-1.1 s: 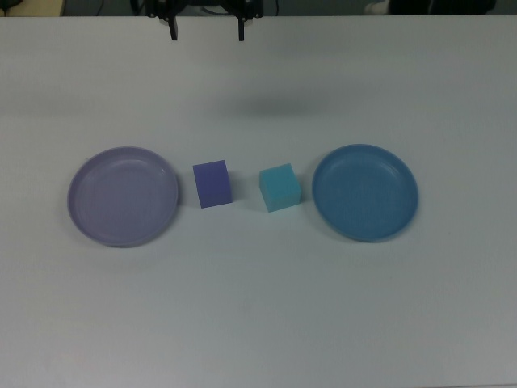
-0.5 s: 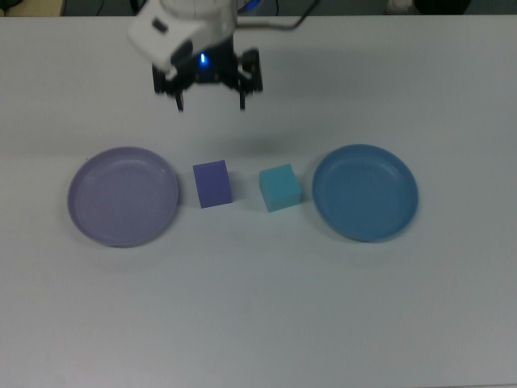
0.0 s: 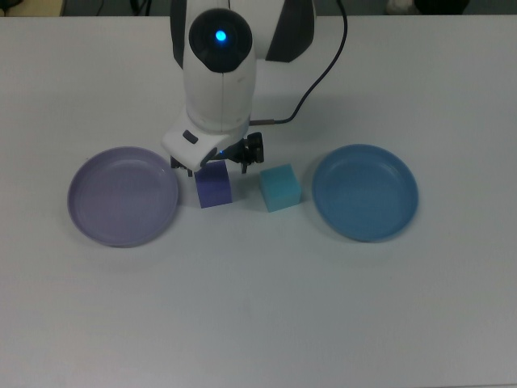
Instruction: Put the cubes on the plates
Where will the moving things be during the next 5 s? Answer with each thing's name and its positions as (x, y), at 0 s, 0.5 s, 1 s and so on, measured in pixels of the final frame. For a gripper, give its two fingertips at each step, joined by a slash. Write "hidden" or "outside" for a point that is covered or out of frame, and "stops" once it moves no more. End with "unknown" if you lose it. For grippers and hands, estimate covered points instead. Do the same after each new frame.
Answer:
purple cube: (212, 183) (210, 184) (203, 182) (158, 179) (141, 183) (138, 192) stops
light blue cube: (280, 188) (280, 188) (280, 188) (280, 188) (280, 188) (280, 188) (280, 188) (280, 188) (280, 188) (279, 190) (292, 181)
gripper: (193, 172)/(242, 170) (192, 187)/(227, 184) (193, 187)/(224, 187) (138, 166)/(168, 175) (120, 169)/(150, 187) (105, 164)/(146, 192) (213, 179)/(264, 185) (242, 171)/(288, 163) (248, 174)/(291, 164) (253, 183)/(290, 174) (254, 176)/(283, 170)

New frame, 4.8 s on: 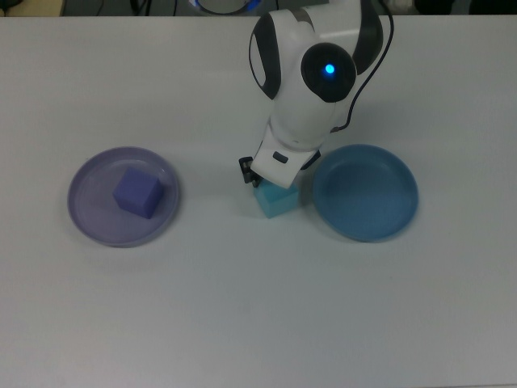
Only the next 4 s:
light blue cube: (276, 192) (313, 166) (348, 179) (363, 185) stops
gripper: (257, 183)/(284, 177) (286, 157)/(313, 149) (342, 171)/(365, 163) (339, 175)/(382, 163) (259, 129)/(314, 127) (193, 47)/(253, 53) (156, 24)/(218, 34) (157, 26)/(218, 36) (161, 34)/(221, 43)

